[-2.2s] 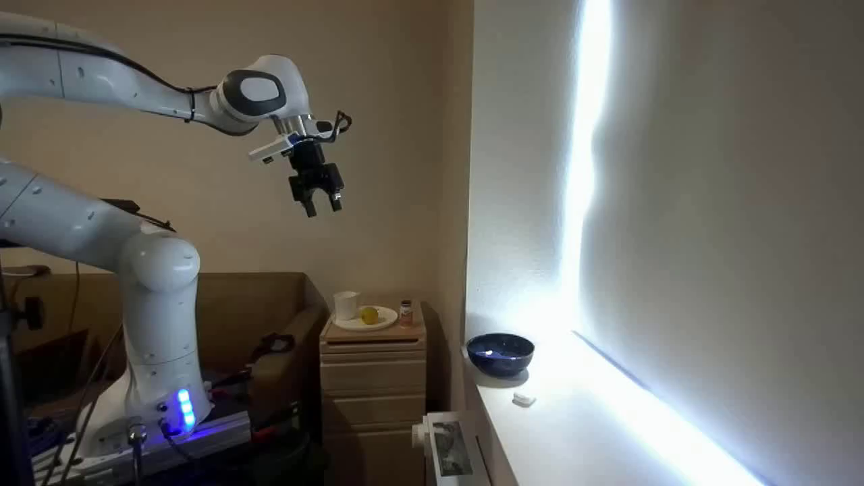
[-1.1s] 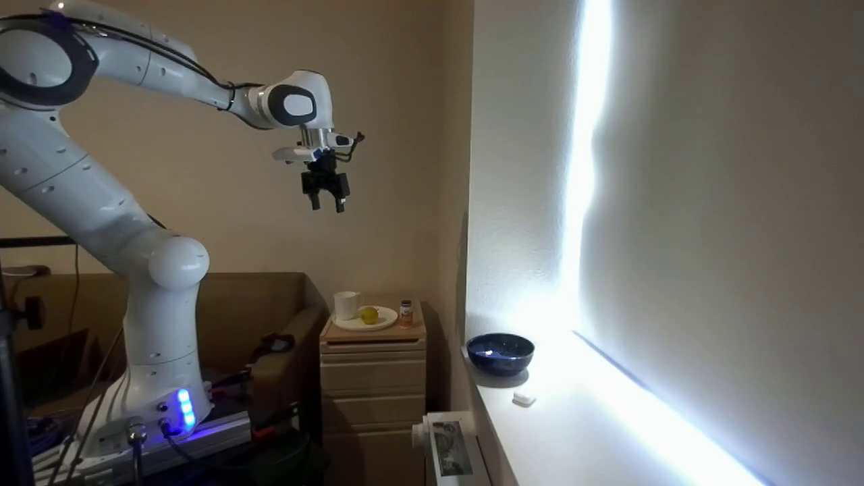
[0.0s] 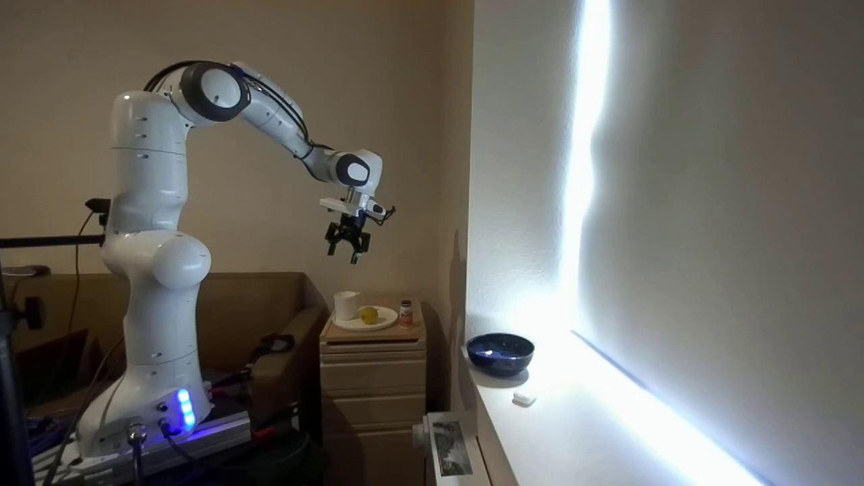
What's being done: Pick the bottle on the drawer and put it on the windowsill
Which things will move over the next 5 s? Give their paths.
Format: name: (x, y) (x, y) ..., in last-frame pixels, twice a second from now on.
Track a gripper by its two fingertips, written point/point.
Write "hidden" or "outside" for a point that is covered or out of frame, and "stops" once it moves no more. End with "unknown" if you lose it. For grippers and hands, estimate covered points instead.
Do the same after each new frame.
gripper: (354, 264)/(332, 256) (366, 280)/(352, 271) (377, 283)/(366, 276) (386, 299)/(380, 291) (400, 304)/(400, 293) (401, 304)/(400, 295) (403, 301)/(402, 293) (404, 306)/(403, 298) (406, 314)/(406, 306) (409, 318)/(410, 311) (411, 320)/(412, 314)

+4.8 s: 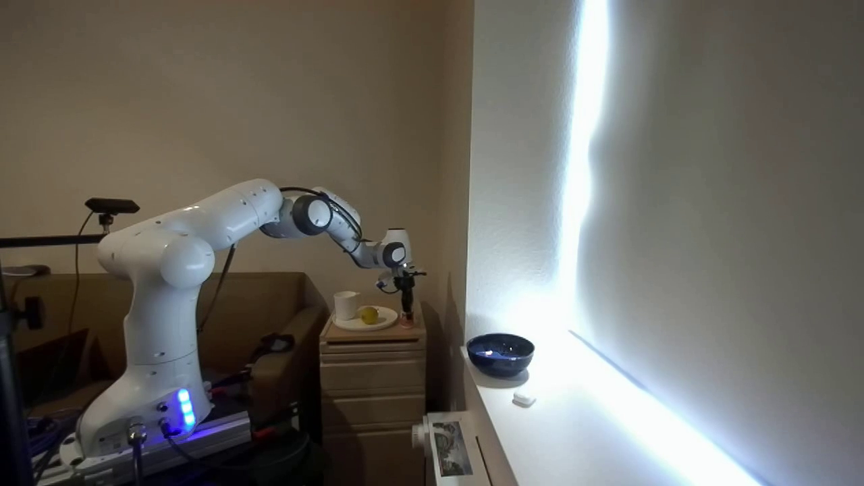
small orange and white bottle: (405, 313) (400, 307) (395, 301) (389, 300) (383, 318) (394, 329) (434, 365) (470, 378) (494, 375) (505, 383) (510, 395)
gripper: (411, 319)/(411, 314) (411, 315)/(411, 310) (404, 298)/(403, 296) (392, 301)/(396, 300) (380, 314)/(389, 314) (393, 329)/(404, 329) (428, 367)/(446, 370) (460, 376)/(484, 381) (481, 376)/(505, 379) (499, 389)/(523, 389) (500, 408)/(524, 413)

